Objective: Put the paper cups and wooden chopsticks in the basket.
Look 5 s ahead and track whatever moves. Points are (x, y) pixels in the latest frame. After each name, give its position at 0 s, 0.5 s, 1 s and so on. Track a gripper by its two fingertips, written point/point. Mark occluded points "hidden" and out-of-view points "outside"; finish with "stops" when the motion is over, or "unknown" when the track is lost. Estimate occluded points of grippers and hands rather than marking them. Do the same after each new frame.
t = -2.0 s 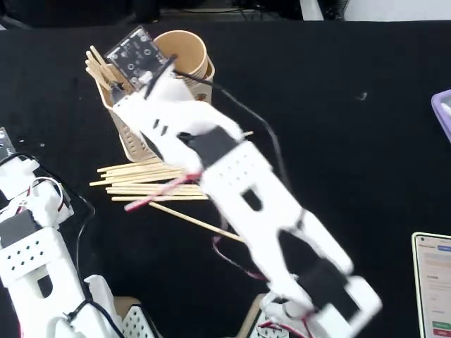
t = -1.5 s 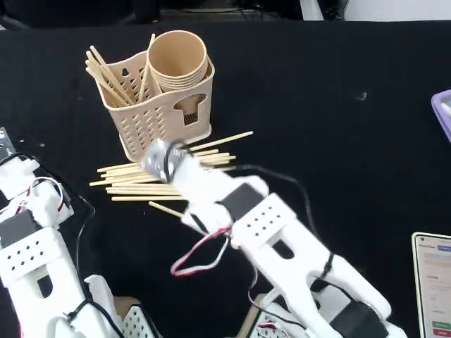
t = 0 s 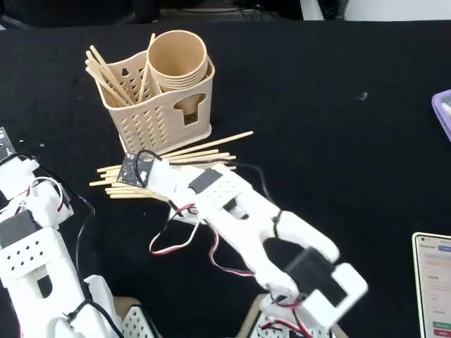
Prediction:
wooden chopstick: (199, 210) (197, 213) (195, 215) (196, 215) (197, 217) (194, 220) (195, 220) (199, 219) (202, 219) hidden hidden
wooden chopstick: (173, 196) (173, 198) (173, 199) (173, 199) (168, 204) (179, 219) (182, 223) stops
wooden chopstick: (170, 192) (170, 192) (170, 192) (170, 192) (172, 201) (188, 217) (195, 220) (199, 218) (202, 214) (178, 188) (141, 128)
wooden chopstick: (168, 189) (168, 189) (168, 189) (168, 189) (172, 199) (190, 215) (197, 218) (200, 216) (200, 213) (180, 186) (146, 125)
right gripper: (169, 205)/(180, 184) (168, 209)/(179, 188) (168, 213)/(178, 190) (168, 208)/(178, 185) (168, 208)/(174, 195) (181, 221)/(186, 210) (178, 221)/(186, 203) (173, 217)/(181, 199) (173, 214)/(176, 206) (158, 185)/(163, 177) (132, 128)/(140, 120)

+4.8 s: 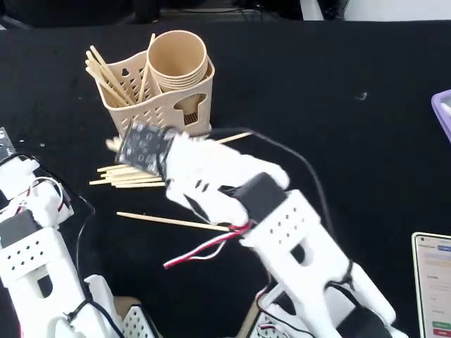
wooden chopstick: (163, 172) (108, 62) (102, 25) (111, 59) (121, 94) stops
wooden chopstick: (168, 169) (113, 60) (106, 23) (115, 57) (123, 92) stops
left gripper: (34, 194)/(44, 192) (34, 194)/(44, 192) (34, 194)/(44, 192) (45, 193)/(55, 190) (56, 192)/(66, 189) (63, 193)/(73, 191) (69, 194)/(79, 192) (75, 195)/(85, 193) stops
right gripper: (149, 168)/(156, 161) (106, 70)/(116, 59) (83, 6)/(97, 1) (118, 38)/(138, 29) (152, 70)/(180, 56) (166, 127)/(188, 110) (180, 184)/(197, 164) (192, 229)/(205, 207) (196, 226)/(209, 206) (211, 213)/(220, 197) (211, 213)/(215, 205)

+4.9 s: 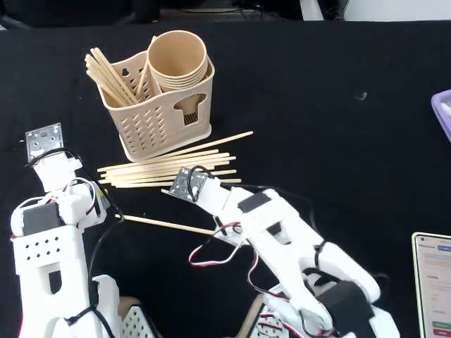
wooden chopstick: (223, 209) (211, 219) (200, 230) (198, 231) (178, 170) (153, 93) (126, 57) (110, 64) (134, 87) (124, 93) (124, 93)
wooden chopstick: (180, 227) (180, 227) (180, 227) (182, 223) (167, 164) (148, 91) (122, 57) (107, 66) (127, 92) (121, 94) (121, 94)
right gripper: (213, 211)/(217, 203) (203, 221)/(208, 213) (194, 231)/(199, 224) (191, 232)/(196, 223) (172, 175)/(180, 166) (148, 103)/(160, 94) (118, 64)/(131, 53) (105, 73)/(116, 65) (112, 77)/(137, 63) (183, 192)/(201, 173) (203, 199)/(216, 179)

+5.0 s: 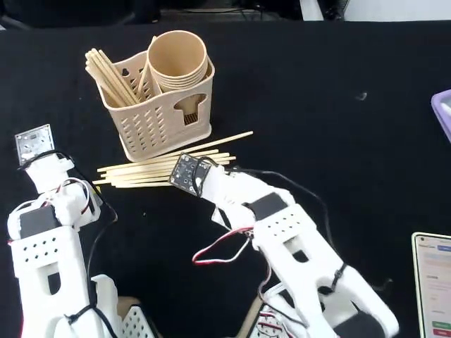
wooden chopstick: (178, 184) (178, 184) (183, 193) (188, 203) (192, 213) (192, 211) (191, 209) (177, 169) (162, 129) (149, 106) (137, 96)
wooden chopstick: (174, 177) (174, 177) (178, 187) (182, 197) (185, 208) (185, 206) (185, 204) (171, 162) (156, 120) (143, 101) (131, 96)
left gripper: (69, 192)/(79, 190) (69, 192)/(79, 190) (70, 193)/(79, 191) (70, 193)/(80, 191) (70, 194)/(80, 192) (76, 200)/(86, 198) (82, 206)/(92, 204) (75, 203)/(85, 201) (68, 200)/(78, 197) (65, 197)/(75, 195) (64, 195)/(74, 192)
right gripper: (203, 199)/(216, 179) (197, 192)/(205, 173) (198, 200)/(204, 184) (198, 208)/(204, 196) (199, 216)/(203, 208) (187, 212)/(191, 204) (174, 208)/(178, 200) (164, 170)/(172, 162) (154, 133)/(165, 124) (140, 100)/(155, 91) (122, 71)/(144, 61)

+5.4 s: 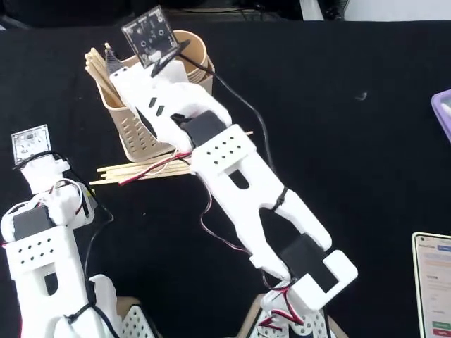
wooden chopstick: (152, 176) (152, 176) (152, 176) (152, 176) (152, 176) (152, 186) (152, 193) (152, 199) (153, 206) stops
wooden chopstick: (168, 170) (168, 170) (168, 170) (168, 170) (168, 170) (171, 189) (173, 199) (176, 206) (178, 213) (185, 203) (187, 201)
wooden chopstick: (173, 167) (173, 167) (173, 167) (173, 167) (173, 167) (177, 190) (180, 203) (183, 211) (187, 220) stops
left gripper: (63, 194)/(73, 191) (63, 194)/(73, 191) (63, 194)/(73, 191) (63, 194)/(73, 191) (63, 194)/(73, 191) (63, 194)/(73, 191) (58, 196)/(68, 193) (52, 198)/(62, 195) (45, 201)/(56, 198) (72, 203)/(86, 202) (128, 208)/(141, 225)
right gripper: (108, 48)/(135, 38) (164, 111)/(189, 96) (177, 145)/(195, 127) (190, 179)/(200, 159) (189, 184)/(195, 164) (188, 195)/(190, 181) (186, 203)/(189, 191) (184, 209)/(187, 197) (183, 216)/(186, 204) (185, 217)/(192, 202) (239, 201)/(249, 191)

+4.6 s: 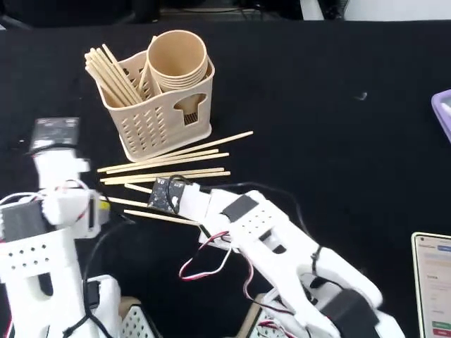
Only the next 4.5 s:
wooden chopstick: (154, 207) (154, 207) (154, 207) (154, 207) (154, 207) (155, 210) (161, 213) (169, 211) (141, 173) (92, 88)
wooden chopstick: (187, 201) (187, 201) (187, 201) (187, 201) (187, 201) (186, 198) (184, 190) (181, 178) stops
wooden chopstick: (187, 222) (187, 222) (187, 222) (187, 222) (187, 222) (185, 217) (179, 209) (171, 210) (147, 166) (89, 74)
left gripper: (80, 203)/(94, 203) (140, 210)/(152, 231) (147, 204)/(164, 235) (152, 200)/(168, 231) (157, 197)/(170, 227) (160, 199)/(170, 222) (161, 206)/(165, 217) (153, 211)/(156, 219) (125, 184)/(131, 189) (90, 98)/(100, 97)
right gripper: (185, 218)/(193, 201) (252, 197)/(264, 188) (258, 213)/(269, 204) (260, 214)/(271, 206) stops

